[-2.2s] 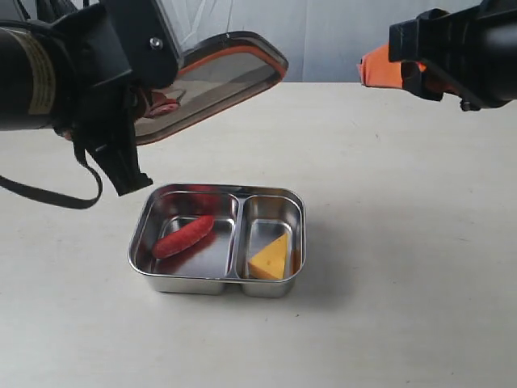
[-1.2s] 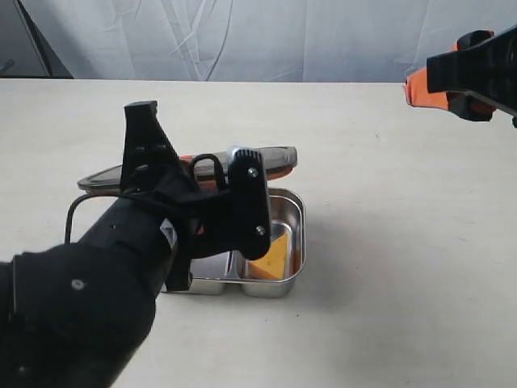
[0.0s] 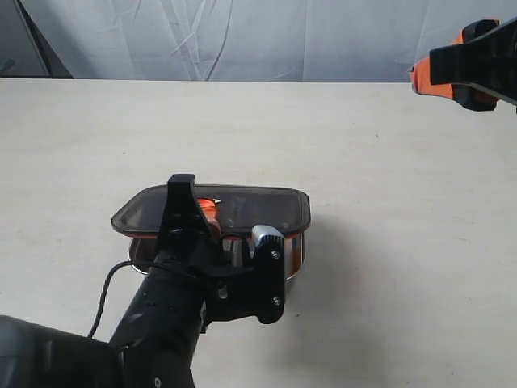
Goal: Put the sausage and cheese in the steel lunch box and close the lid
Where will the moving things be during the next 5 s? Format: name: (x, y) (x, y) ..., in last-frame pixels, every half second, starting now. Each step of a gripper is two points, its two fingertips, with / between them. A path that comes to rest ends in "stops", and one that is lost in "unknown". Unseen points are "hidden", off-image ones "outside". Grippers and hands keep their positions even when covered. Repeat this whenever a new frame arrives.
dark translucent lid with orange valve: (214, 211) (219, 222) (219, 228) (220, 235) (220, 237) (219, 242) stops
robot's left gripper: (212, 214)/(213, 226) (213, 228)/(214, 240) (209, 238)/(211, 260) (200, 232)/(207, 276) (195, 230)/(202, 277) (194, 235)/(198, 284) (201, 235)/(205, 285) (206, 236)/(210, 287) (209, 237)/(209, 287) stops
robot's right gripper: (412, 78)/(453, 75) (412, 78)/(453, 75) (412, 80)/(453, 78) (412, 80)/(453, 78) (412, 80)/(453, 78) (412, 80)/(453, 78) (412, 80)/(453, 78) (384, 145)/(419, 146) (369, 262)/(370, 262) (342, 284)/(342, 284) (315, 305)/(315, 305)

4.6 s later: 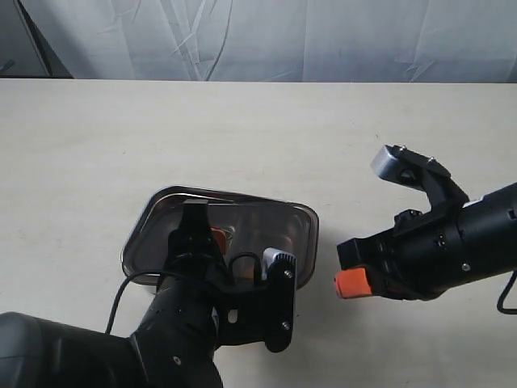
robot's left gripper: (210, 237)/(209, 287) (210, 237)/(210, 288) (208, 236)/(205, 287) (195, 240)/(193, 294) (175, 238)/(175, 296) (151, 222)/(158, 281) (58, 175)/(61, 177) (93, 163)/(94, 163) (94, 163)/(95, 163) (105, 213)/(105, 214) (136, 289)/(136, 290)
robot's right gripper: (337, 287)/(337, 287) (305, 305)/(305, 305) (297, 293)/(297, 293) (301, 287)/(301, 287) (305, 287)/(305, 287) (317, 295)/(317, 295) (308, 221)/(308, 221) (284, 258)/(284, 258) (285, 265)/(285, 265) (284, 272)/(284, 272) (284, 274)/(284, 274)

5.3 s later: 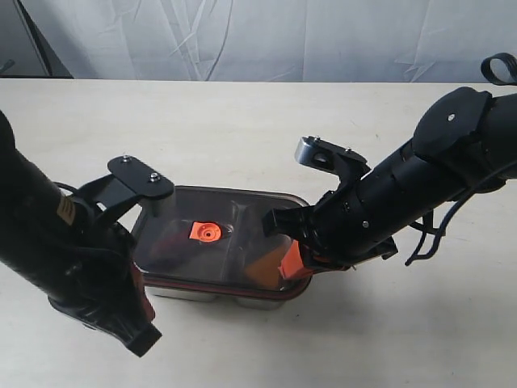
robot's left gripper: (148, 324)/(148, 325) (157, 336)/(157, 336) (172, 324)/(172, 324) (183, 307)/(183, 308) (179, 307)/(180, 307) (178, 307)/(179, 308) (178, 308)/(178, 308) (178, 308)/(178, 308) (178, 308)/(178, 308) (176, 308)/(176, 309) (126, 285)/(126, 285)
robot's right gripper: (284, 271)/(284, 271) (283, 271)/(283, 271) (283, 270)/(283, 270) (282, 270)/(282, 270) (308, 243)/(308, 243) (342, 285)/(342, 285) (331, 290)/(331, 290) (327, 284)/(327, 284) (318, 276)/(318, 276) (312, 281)/(312, 281) (309, 282)/(309, 282)

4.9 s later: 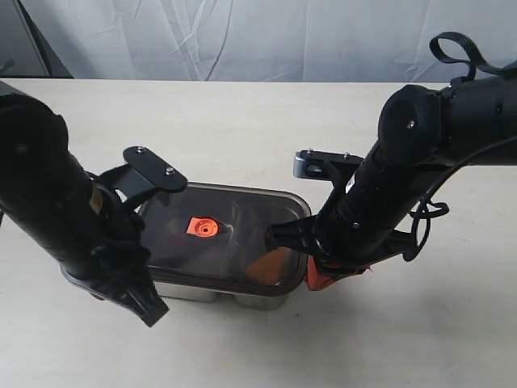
robot's left gripper: (144, 297)/(144, 297) (64, 231)/(65, 231) (81, 222)/(82, 222) (149, 220)/(149, 220) (156, 233)/(157, 233) (159, 240)/(159, 240) (164, 242)/(165, 242) (157, 219)/(157, 220) (83, 80)/(84, 80) outside outside
robot's right gripper: (309, 282)/(309, 282) (308, 279)/(308, 279) (341, 272)/(341, 272) (294, 211)/(294, 211) (276, 241)/(276, 241) (276, 253)/(276, 253) (275, 261)/(275, 261) (276, 238)/(276, 238) (303, 116)/(303, 116) (351, 159)/(351, 159) (353, 163)/(353, 163)

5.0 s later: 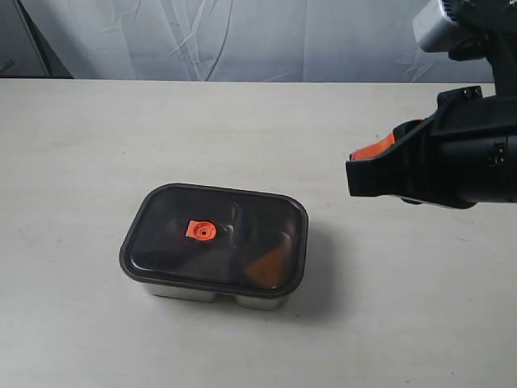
robot's right gripper: (353, 163)/(353, 163) outside outside outside outside stops

